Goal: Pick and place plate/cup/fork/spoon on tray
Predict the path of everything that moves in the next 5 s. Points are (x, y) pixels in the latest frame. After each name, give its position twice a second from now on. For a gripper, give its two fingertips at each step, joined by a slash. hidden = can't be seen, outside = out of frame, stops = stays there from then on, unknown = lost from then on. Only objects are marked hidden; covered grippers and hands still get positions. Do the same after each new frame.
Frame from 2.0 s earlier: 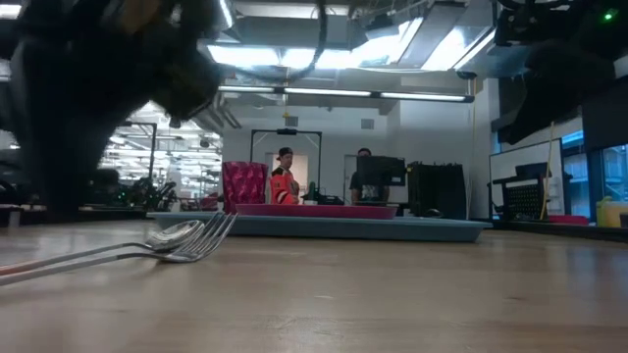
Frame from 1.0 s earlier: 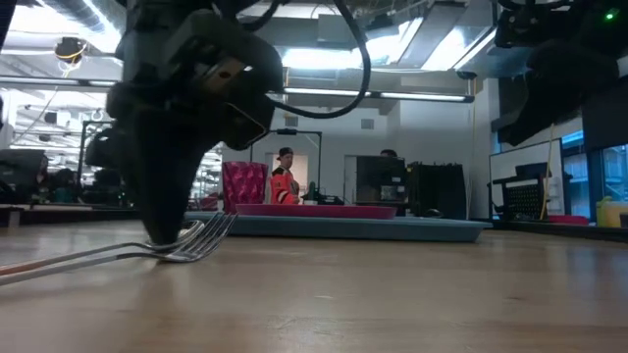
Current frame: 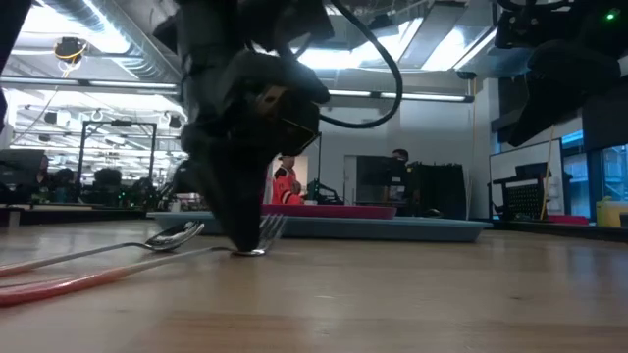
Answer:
fork with orange handle: (149, 263) (234, 254) (234, 254) (234, 254) (234, 254) (358, 256) (423, 257) (432, 257) stops
spoon with orange handle: (90, 251) (90, 251) (90, 251) (91, 252) (97, 256) (268, 251) (315, 249) stops
robot's left gripper: (246, 254)/(246, 254) (365, 199)/(365, 199) (214, 159)/(214, 159) (77, 178)/(77, 178) (87, 248)/(87, 248) (248, 230)/(248, 230) (199, 228)/(199, 228) (149, 162)/(149, 162) (136, 194)/(136, 194) (222, 104)/(222, 104) (220, 110)/(220, 110)
robot's right gripper: (513, 148)/(514, 147) (513, 148)/(514, 147) (513, 149)/(514, 149) (519, 147)/(520, 146) (519, 147)/(519, 146) (518, 146)/(519, 146) (520, 147)/(520, 147) (494, 135)/(495, 136) (442, 113)/(444, 116) (427, 141)/(430, 145) (390, 123)/(394, 127)

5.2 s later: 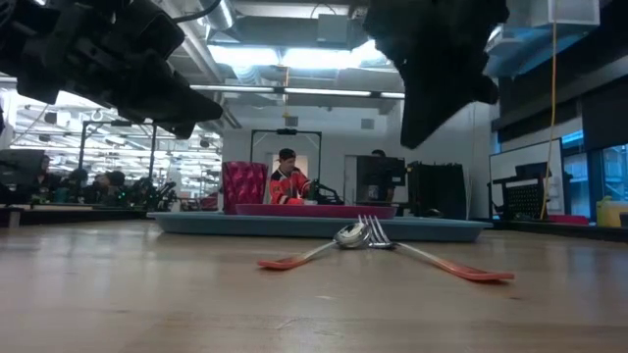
fork with orange handle: (432, 257) (432, 257) (432, 257) (432, 257) (444, 256) (457, 254) (469, 253) (474, 253) (480, 253) stops
robot's right gripper: (404, 147)/(408, 149) (425, 188)/(430, 190) (423, 210)/(438, 213) (399, 224)/(417, 228) (389, 227)/(406, 231) (391, 249)/(408, 251) (415, 252)/(423, 252) (428, 208)/(436, 208) (442, 238)/(451, 237) (432, 236)/(445, 235) (427, 236)/(444, 235)

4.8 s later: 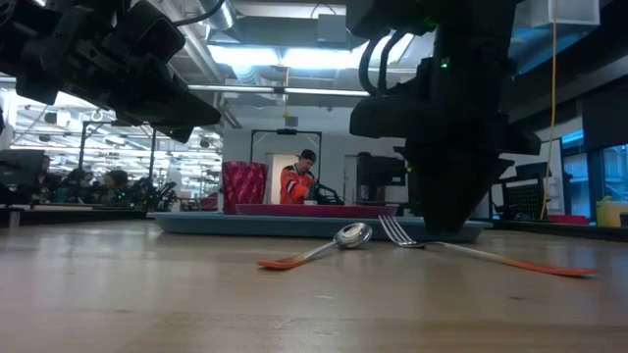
fork with orange handle: (483, 253) (483, 253) (484, 247) (462, 168) (444, 150) (438, 197) (434, 221) stops
robot's right gripper: (430, 236)/(447, 235) (433, 255)/(450, 253) (435, 256)/(436, 255) (430, 160)/(430, 159) (415, 147)/(415, 147) (414, 213)/(415, 213) (423, 233)/(427, 233) (420, 231)/(428, 231) (407, 198)/(417, 200) (400, 142)/(408, 148) (413, 154)/(422, 154)

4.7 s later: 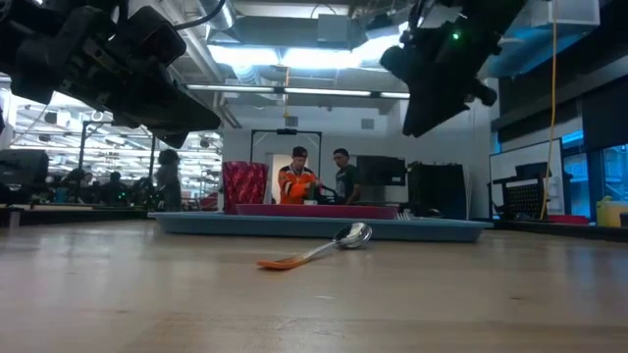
robot's right gripper: (404, 136)/(414, 138) (416, 164)/(425, 165) (411, 202)/(414, 202) (410, 214)/(410, 214) (412, 216)/(412, 216) (407, 222)/(407, 222) (412, 231)/(412, 231) (415, 229)/(415, 229) (404, 222)/(404, 222) (418, 150)/(418, 150) (491, 150)/(491, 150)

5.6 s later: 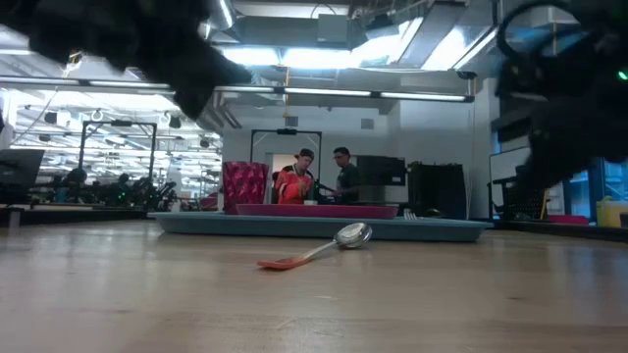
robot's left gripper: (249, 78)/(249, 78) (277, 52)/(277, 52) (286, 93)/(286, 93) (304, 95)/(304, 95) (313, 93)/(313, 93) (331, 141)/(331, 141) (334, 62)/(334, 62) (372, 155)/(377, 150) (348, 210)/(358, 206) (330, 236)/(339, 234) (321, 237)/(330, 236)
robot's right gripper: (507, 205)/(507, 205) (584, 242)/(583, 241) (555, 121)/(555, 121) (584, 133)/(584, 133) outside outside (615, 28)/(609, 30) (619, 30)/(614, 32) (620, 34)/(614, 37) stops

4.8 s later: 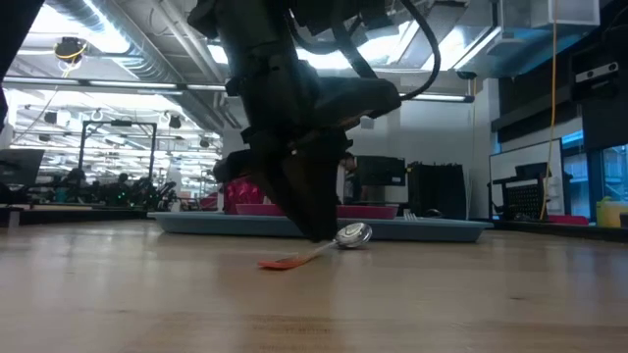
spoon with orange handle: (317, 249) (315, 249) (317, 248) (357, 207) (408, 155) (422, 155) (426, 167) (431, 179) (423, 191) (418, 195) (414, 198)
robot's left gripper: (320, 240)/(329, 238) (325, 236)/(334, 235) (327, 259)/(336, 258) (338, 246)/(338, 246) (435, 135)/(435, 135) (423, 140)/(423, 140) (445, 157)/(445, 157) (433, 176)/(433, 176) (423, 182)/(423, 182) (419, 195)/(420, 195) (414, 196)/(415, 195)
robot's right gripper: (621, 36)/(614, 38) (620, 36)/(614, 38) (620, 39)/(614, 41) (620, 39)/(614, 41) (620, 38)/(614, 40) (620, 37)/(614, 40) (620, 35)/(614, 37) (620, 34)/(614, 37) (621, 32)/(614, 35) (626, 29)/(621, 32) outside

